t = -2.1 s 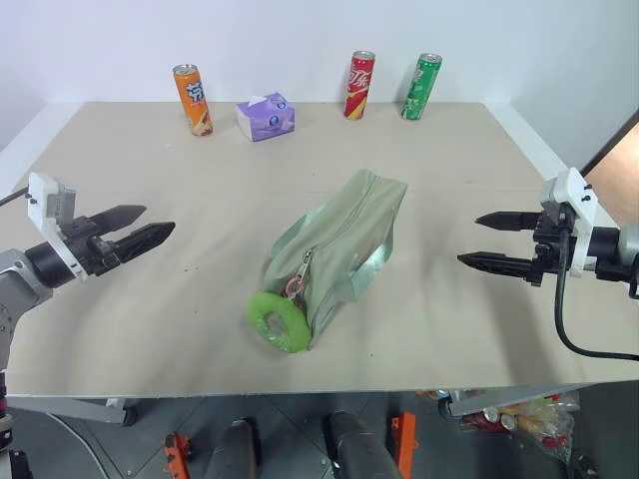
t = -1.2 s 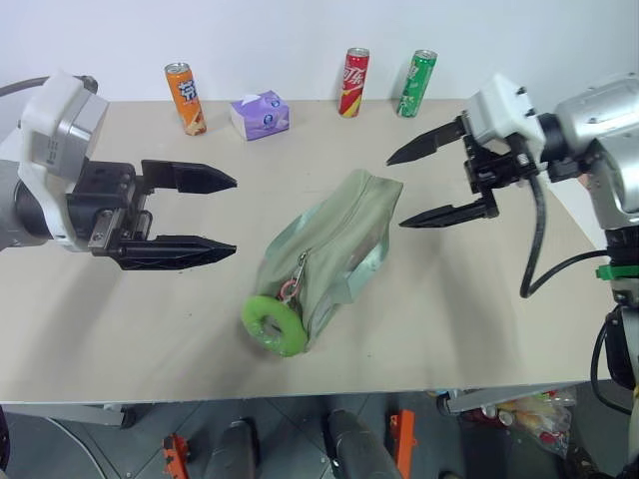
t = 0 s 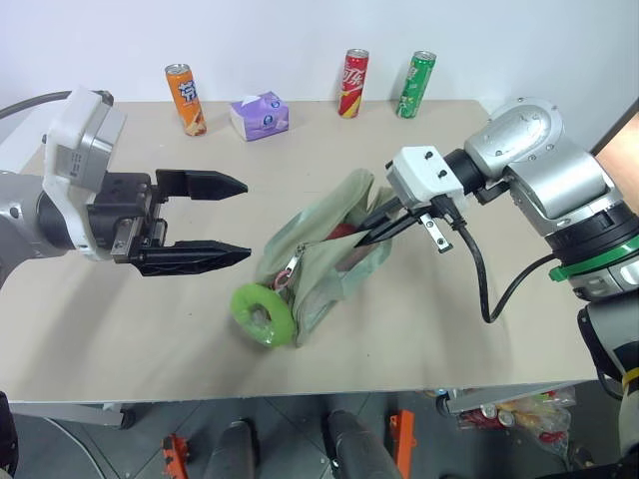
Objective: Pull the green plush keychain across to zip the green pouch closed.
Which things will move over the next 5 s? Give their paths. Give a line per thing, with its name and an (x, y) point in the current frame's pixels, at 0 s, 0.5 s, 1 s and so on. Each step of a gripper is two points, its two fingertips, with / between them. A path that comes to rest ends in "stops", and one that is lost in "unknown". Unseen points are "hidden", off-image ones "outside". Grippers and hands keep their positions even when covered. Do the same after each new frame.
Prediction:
green zippered pouch: (323, 254) (318, 250) (307, 237) (299, 231) (296, 229) (301, 237) stops
green plush ring keychain: (263, 314) (258, 302) (232, 251) (217, 221) (207, 206) (204, 217) stops
left gripper: (249, 189)/(253, 251) (248, 187)/(252, 249) (248, 184)/(253, 246) (249, 180)/(255, 242) (251, 178)/(257, 241) (247, 180)/(254, 240) (228, 177)/(239, 235) (211, 186)/(226, 235) (192, 197)/(211, 235) (169, 216)/(195, 239) (167, 230)/(195, 244)
right gripper: (355, 231)/(354, 246) (344, 217)/(344, 233) (318, 192)/(314, 207) (297, 189)/(293, 200) (283, 186)/(279, 199) (308, 178)/(305, 205) (401, 155)/(402, 190) (391, 180)/(392, 213) (383, 201)/(382, 227) (383, 207)/(375, 221) (384, 210)/(376, 223)

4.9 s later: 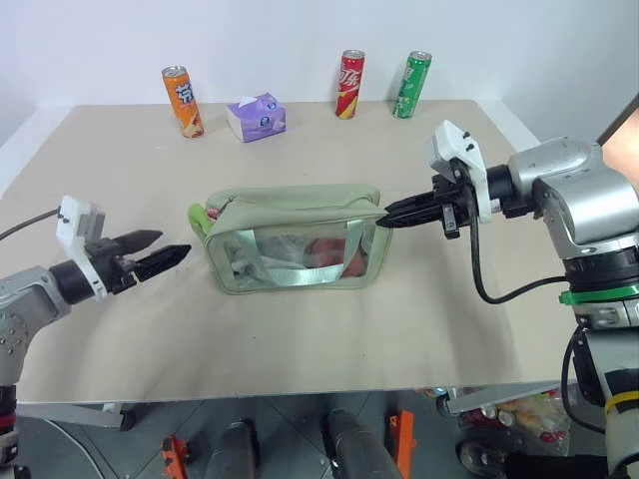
green plush ring keychain: (203, 221) (203, 220) (202, 217) (197, 195) (193, 224) (196, 228) (198, 226) (200, 223) (203, 220) (203, 222) (195, 169)
left gripper: (163, 233)/(192, 246) (182, 219)/(208, 234) (193, 220)/(199, 224) (188, 191)/(190, 194) (203, 158)/(218, 168) (183, 155)/(202, 164) (172, 182)/(188, 190) (184, 203)/(197, 211) (195, 225)/(207, 232) (204, 231)/(207, 235) (195, 167)/(197, 173)

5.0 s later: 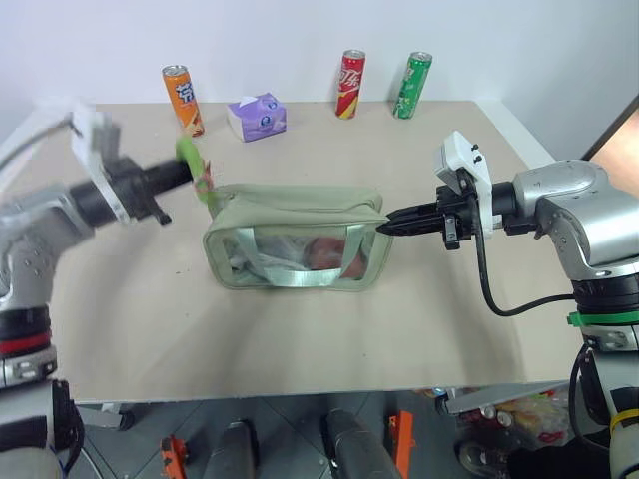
green plush ring keychain: (195, 169) (284, 182) (323, 190) (327, 185) (295, 165) (306, 189) (299, 191) (297, 193) (301, 196) stops
left gripper: (195, 167)/(197, 173) (284, 167)/(284, 174) (334, 172)/(333, 181) (342, 165)/(341, 175) (296, 141)/(299, 156) (275, 136)/(291, 183) (181, 213)/(198, 255) (199, 212)/(217, 251) (204, 233)/(218, 247) (208, 234)/(218, 239) (213, 231)/(222, 237)
right gripper: (385, 217)/(375, 230) (384, 215)/(375, 227) (386, 216)/(377, 228) (386, 216)/(377, 229) (383, 215)/(374, 228) (381, 213)/(371, 226) (374, 212)/(365, 225) (373, 214)/(363, 227) (375, 215)/(365, 228) (374, 211)/(364, 225) (407, 139)/(408, 196)

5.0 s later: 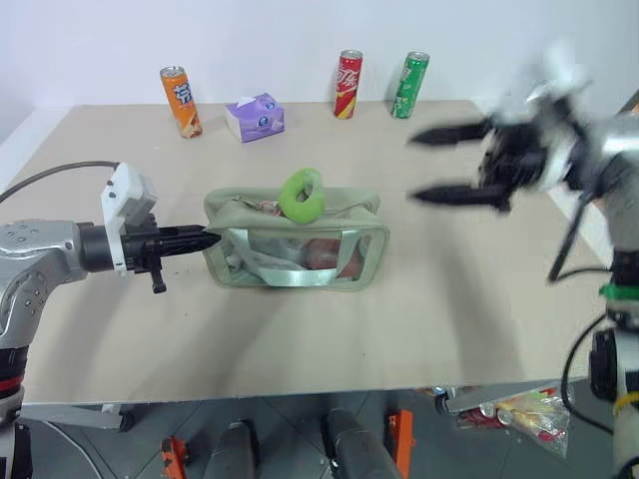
green zippered pouch: (296, 237) (297, 237) (299, 237) (299, 237) (300, 237) (301, 237) (301, 237) (301, 237) (307, 234) stops
green plush ring keychain: (302, 196) (303, 195) (304, 195) (297, 197) (298, 196) (299, 195) (294, 188) (297, 190) (387, 156) (435, 222) (412, 258)
left gripper: (213, 231)/(222, 237) (214, 231)/(223, 237) (215, 231)/(225, 237) (215, 229)/(225, 236) (216, 228)/(226, 235) (217, 227)/(227, 234) (218, 226)/(228, 233) (218, 226)/(228, 233) (221, 222)/(231, 229) (227, 222)/(237, 230) (226, 222)/(236, 230)
right gripper: (407, 139)/(408, 196) (362, 131)/(363, 196) (323, 126)/(326, 198) (294, 151)/(306, 221) (313, 141)/(324, 209) (306, 144)/(318, 210) (292, 164)/(303, 192) (305, 173)/(310, 182) (400, 137)/(403, 148) (447, 212)/(449, 219) (419, 252)/(421, 259)

